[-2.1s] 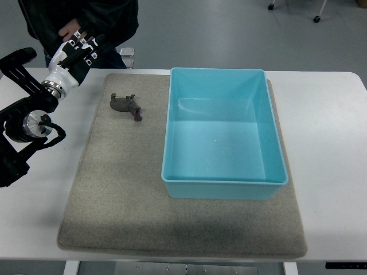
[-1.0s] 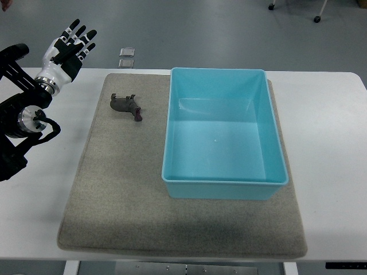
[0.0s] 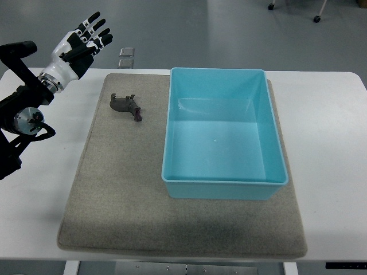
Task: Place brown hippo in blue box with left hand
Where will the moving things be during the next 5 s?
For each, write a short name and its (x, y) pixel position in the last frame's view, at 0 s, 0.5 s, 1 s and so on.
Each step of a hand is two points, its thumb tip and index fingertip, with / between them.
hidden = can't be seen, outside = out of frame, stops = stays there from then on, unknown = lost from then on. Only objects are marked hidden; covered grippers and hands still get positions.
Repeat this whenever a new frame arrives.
brown toy hippo: (126, 106) (126, 106) (126, 106) (126, 106) (126, 106) (126, 107) (126, 107) (125, 107) (124, 107) (124, 102) (138, 76)
left robot hand: (100, 47)/(99, 13) (118, 67)/(114, 30) (115, 101)/(124, 58) (118, 113)/(131, 75) (125, 113)/(138, 85) (126, 112)/(138, 94) (126, 110)/(136, 95) (124, 114)/(135, 96) (124, 115)/(135, 97) (126, 110)/(137, 92) (139, 84)/(152, 66)

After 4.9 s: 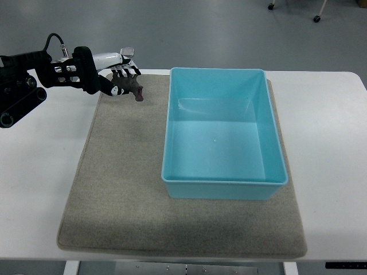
brown toy hippo: (127, 84) (174, 51) (201, 105) (229, 159) stops
left robot hand: (129, 92)/(140, 74) (173, 59)/(190, 39) (199, 112)/(218, 97) (225, 164)/(246, 155) (226, 165)/(255, 149) (227, 138)/(259, 103) (220, 62)/(235, 16) (155, 4)/(139, 0) (105, 19)/(85, 4) (84, 44)/(75, 25) (86, 47)/(78, 27)

